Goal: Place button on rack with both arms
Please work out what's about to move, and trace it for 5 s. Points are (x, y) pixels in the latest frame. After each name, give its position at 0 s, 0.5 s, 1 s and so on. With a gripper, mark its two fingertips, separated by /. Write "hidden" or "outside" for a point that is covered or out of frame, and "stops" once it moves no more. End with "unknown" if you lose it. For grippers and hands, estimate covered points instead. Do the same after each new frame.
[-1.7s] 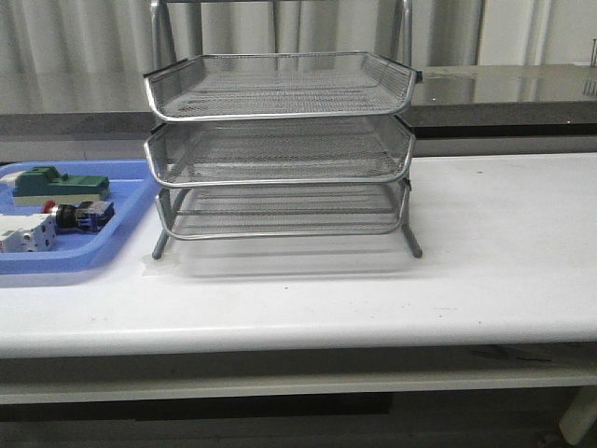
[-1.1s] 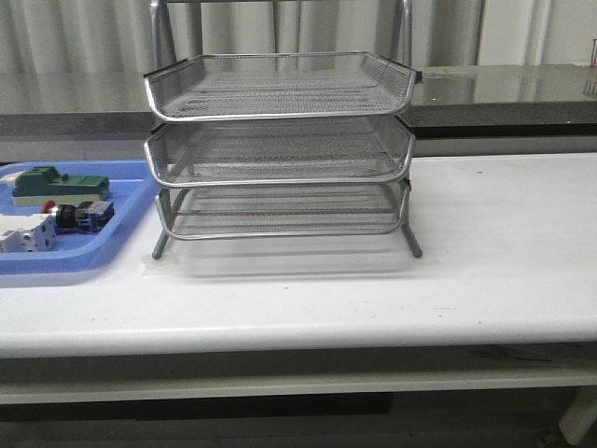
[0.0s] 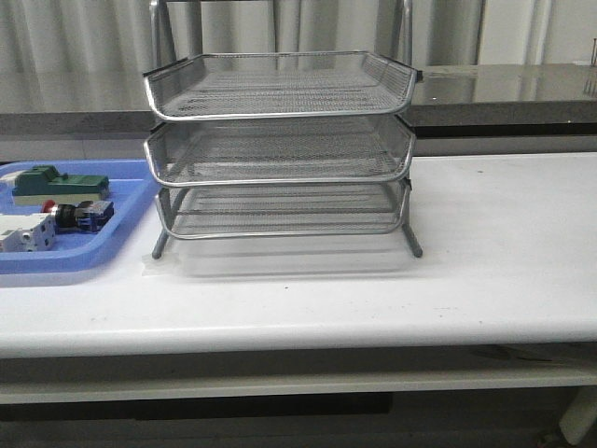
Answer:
silver mesh tray: (280, 152) (280, 152) (280, 152) (280, 152) (280, 152) (280, 152) (279, 151) (277, 157) (274, 174) (275, 187) (275, 189)
robot's right gripper: outside outside (550, 150)/(565, 160) (462, 119)/(493, 154) (405, 148)/(428, 180) (379, 153)/(398, 180) (379, 160)/(384, 167) (377, 182)/(382, 190) (396, 218)/(402, 227) (408, 236)/(416, 247) (399, 201)/(433, 250)

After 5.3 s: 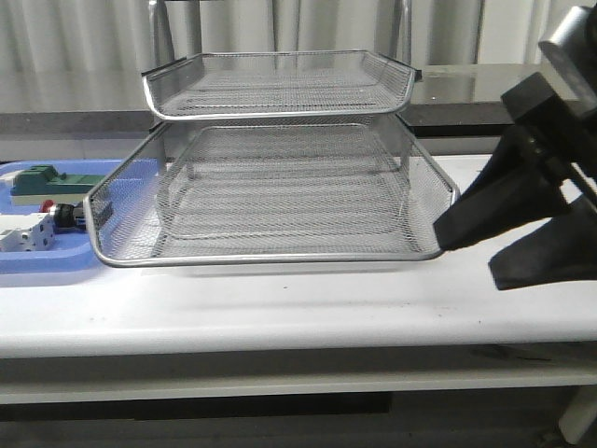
robot's right gripper: (446, 231)/(491, 271) outside outside outside outside stops

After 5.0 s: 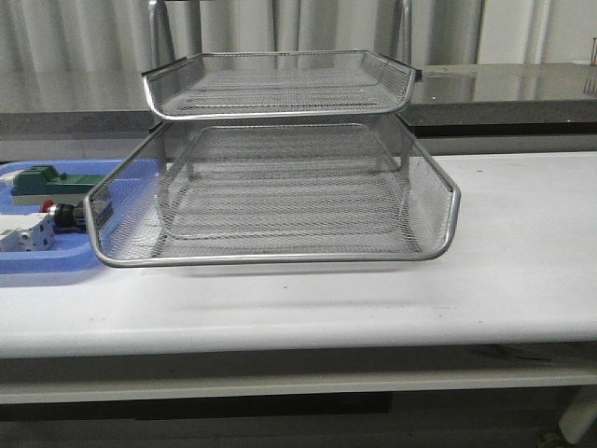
red-capped push button: (78, 216) (78, 216) (78, 216) (78, 216) (78, 216) (78, 216) (78, 216) (79, 194) (67, 105) (49, 20) hidden
robot's left gripper: outside outside (8, 108)/(47, 129) (44, 166)/(65, 191) (74, 194)/(89, 222) (78, 206)/(91, 235) (79, 213)/(91, 240) (85, 201)/(92, 213) (70, 98)/(78, 110) outside outside

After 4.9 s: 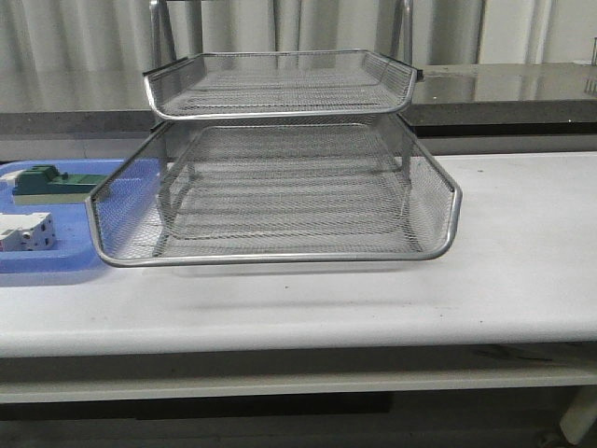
red-capped push button: hidden hidden (247, 146) (266, 186) (258, 186) stops
robot's left gripper: outside (195, 43)/(204, 53) (281, 164)/(292, 178) (290, 189)/(302, 204) (284, 179)/(313, 205) (258, 63)/(292, 76) outside outside outside outside outside

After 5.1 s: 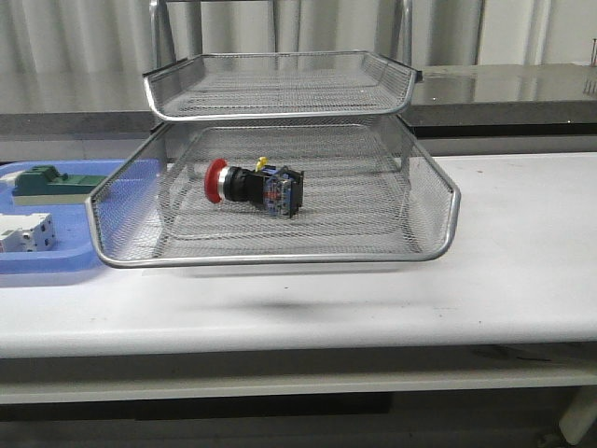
silver mesh tray: (275, 189) (275, 189) (275, 189) (275, 189) (275, 189) (275, 189) (279, 176) (280, 163) (281, 149) stops
red-capped push button: (254, 186) (254, 186) (254, 186) (254, 186) (254, 186) (254, 186) (258, 171) (262, 156) (265, 140) stops
robot's right gripper: outside outside outside outside (487, 235)/(487, 235) (338, 315)/(338, 315) (324, 300)/(324, 300) (320, 230)/(320, 230) (333, 208)/(333, 208) (356, 163)/(356, 163) (529, 85)/(529, 85)

